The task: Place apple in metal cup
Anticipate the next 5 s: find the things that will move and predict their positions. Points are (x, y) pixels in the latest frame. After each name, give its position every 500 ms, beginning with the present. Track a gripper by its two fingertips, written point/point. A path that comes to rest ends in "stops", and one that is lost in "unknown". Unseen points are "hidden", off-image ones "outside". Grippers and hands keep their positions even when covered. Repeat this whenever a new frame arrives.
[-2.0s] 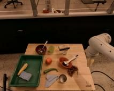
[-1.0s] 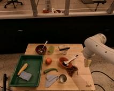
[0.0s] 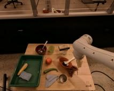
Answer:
robot's right gripper: (79, 67)/(74, 54) (75, 66)/(69, 54) (71, 66)/(65, 54) (68, 65)/(61, 54) (66, 64)/(59, 54) (64, 64)/(57, 54) (63, 63)/(56, 54) (63, 63)/(55, 53) (62, 62)/(53, 53) (60, 62)/(52, 53) (59, 62)/(50, 54)

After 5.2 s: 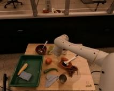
red apple: (49, 61) (49, 61) (49, 61) (49, 61) (49, 61) (49, 61) (48, 61) (48, 61) (49, 62) (51, 62) (52, 63)
robot's right gripper: (59, 62)/(50, 54) (58, 62)/(49, 55) (57, 62)/(48, 55) (56, 62)/(47, 55) (55, 63)/(47, 56) (54, 64)/(46, 57) (53, 64)/(46, 58) (49, 63)/(48, 61) (49, 61)/(48, 61) (49, 58)/(48, 58) (48, 56)/(47, 56)

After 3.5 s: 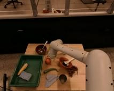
red apple: (48, 61) (49, 62) (51, 62) (52, 63) (53, 63) (55, 64) (56, 64) (57, 65) (59, 65) (60, 66) (60, 67)
robot's right gripper: (49, 63)/(48, 61) (49, 61)/(48, 61) (49, 58)/(48, 58) (48, 56)/(47, 56) (48, 55)/(47, 55) (50, 57)/(49, 56) (52, 58)/(51, 58) (54, 61)/(53, 60) (56, 63)/(55, 63) (58, 66)/(58, 65) (60, 69)/(59, 68)

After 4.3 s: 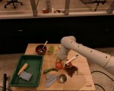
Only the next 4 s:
red apple: (59, 66) (60, 67) (61, 68) (61, 69) (62, 70) (62, 71) (63, 72) (63, 73) (64, 74)
robot's right gripper: (58, 65)/(57, 65) (60, 68)/(59, 67) (61, 70)/(60, 70) (62, 73)/(59, 71) (63, 75)/(58, 72) (63, 75)/(58, 73) (64, 76)/(59, 73) (64, 76)/(59, 74) (64, 76)/(60, 74)

